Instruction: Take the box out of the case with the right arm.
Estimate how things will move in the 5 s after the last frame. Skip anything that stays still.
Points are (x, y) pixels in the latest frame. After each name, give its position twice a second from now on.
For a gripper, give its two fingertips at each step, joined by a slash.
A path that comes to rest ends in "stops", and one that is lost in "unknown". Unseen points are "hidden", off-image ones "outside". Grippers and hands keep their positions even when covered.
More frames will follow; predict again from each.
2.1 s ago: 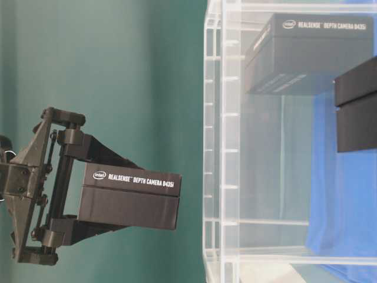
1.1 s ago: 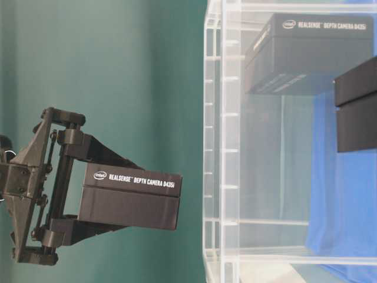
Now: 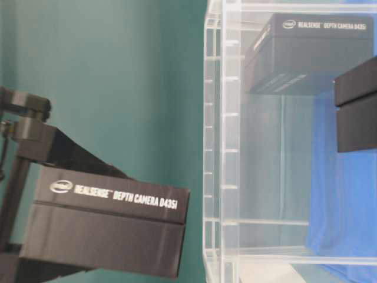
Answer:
black RealSense camera box: (106, 221) (86, 228) (94, 226) (186, 245) (328, 264) (352, 253) (362, 249) stops
robot's right gripper: (108, 252)/(125, 183) (89, 272)/(114, 185) (93, 263)/(115, 177) (152, 280)/(170, 190) outside/(330, 221) outside outside outside/(282, 173) (237, 267)/(251, 145) (209, 100)/outside outside

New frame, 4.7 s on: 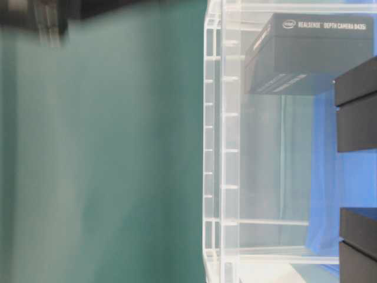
robot's right gripper: outside outside outside outside outside outside (184, 87)/(194, 22) (186, 99)/(196, 33) stops

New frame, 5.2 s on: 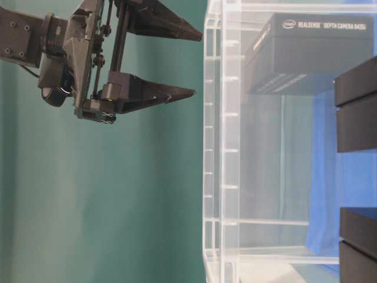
black RealSense camera box: (310, 54) (310, 54) (310, 54) (310, 54) (310, 55) (310, 56) (306, 62) (239, 60) (168, 54) (154, 53) (154, 53)
robot's right gripper: (186, 99)/(196, 33) (186, 99)/(196, 33) (215, 95)/(221, 29) (255, 98)/(258, 32) (267, 104)/(269, 38) (266, 103)/(269, 39) (267, 95)/(269, 46) (191, 97)/(195, 49) (126, 89)/(130, 40) (117, 88)/(121, 39) (117, 88)/(121, 39)

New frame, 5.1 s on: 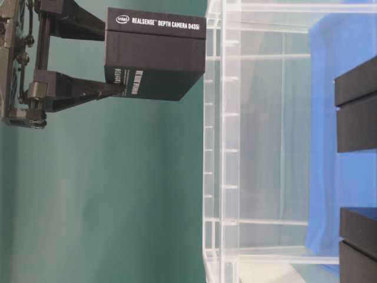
black RealSense camera box: (154, 53) (154, 53) (155, 51) (141, 32) (125, 13) (118, 4) (152, 4) (234, 4) (332, 3) (355, 5) (363, 7)
robot's right gripper: (117, 88)/(121, 39) (117, 88)/(121, 39) (117, 87)/(121, 38) (103, 71)/(105, 15) (73, 24)/outside outside outside outside outside outside outside

